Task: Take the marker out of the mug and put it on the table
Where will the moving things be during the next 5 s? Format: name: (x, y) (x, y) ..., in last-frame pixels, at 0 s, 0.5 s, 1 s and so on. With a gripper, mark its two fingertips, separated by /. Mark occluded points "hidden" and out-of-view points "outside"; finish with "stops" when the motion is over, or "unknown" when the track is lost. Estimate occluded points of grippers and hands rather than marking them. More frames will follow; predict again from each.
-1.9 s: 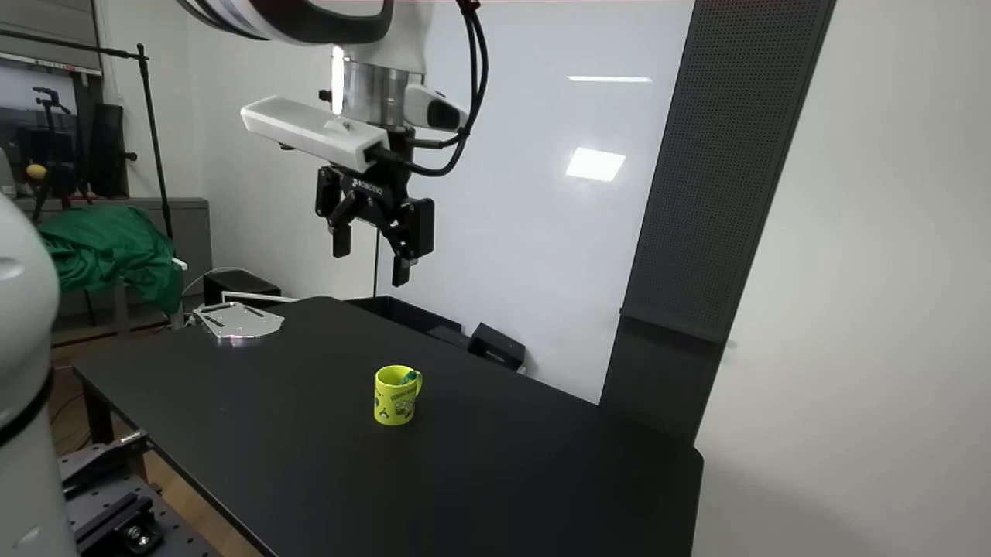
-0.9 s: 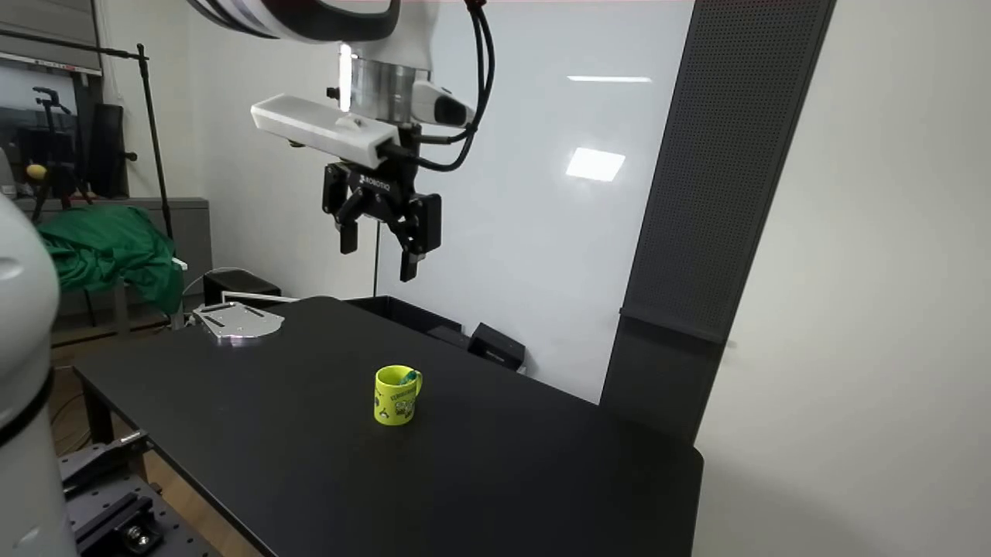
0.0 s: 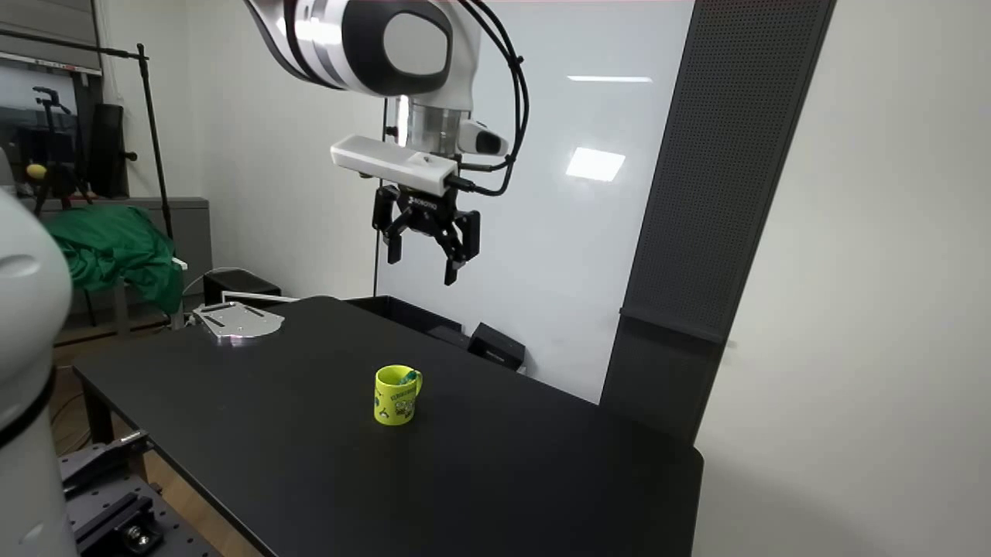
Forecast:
black two-finger gripper: (392, 263)/(449, 285) (432, 263)/(482, 282) (452, 267)/(498, 283) (430, 273)/(471, 295) (429, 276)/(469, 298) (423, 297)/(462, 320) (408, 321)/(446, 348) (393, 335)/(430, 363) (388, 343)/(423, 372) (386, 349)/(423, 378) (389, 354)/(424, 381)

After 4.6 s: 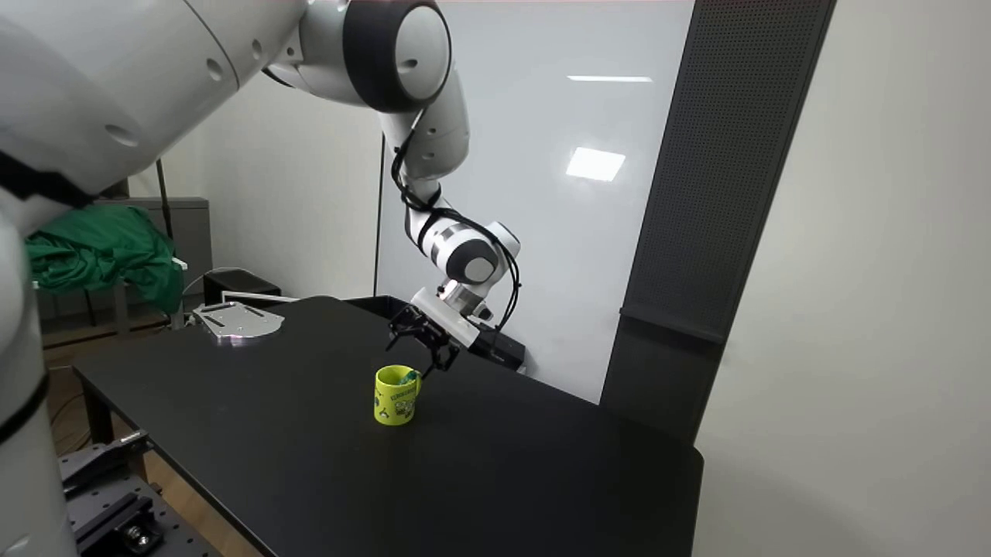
green marker: (398, 393) (397, 393) (394, 390) (396, 382) (409, 356) (422, 326) (439, 324) (455, 342) (461, 356) (462, 367) (463, 379)
black two-finger gripper: (386, 350)/(423, 379) (390, 357)/(422, 380) (397, 366)/(413, 376) (406, 363)/(414, 368) (418, 336)/(426, 341) (431, 307)/(438, 311) (445, 306)/(453, 310) (458, 326)/(466, 331) (462, 332)/(476, 339) (460, 331)/(485, 341) (459, 330)/(493, 343)

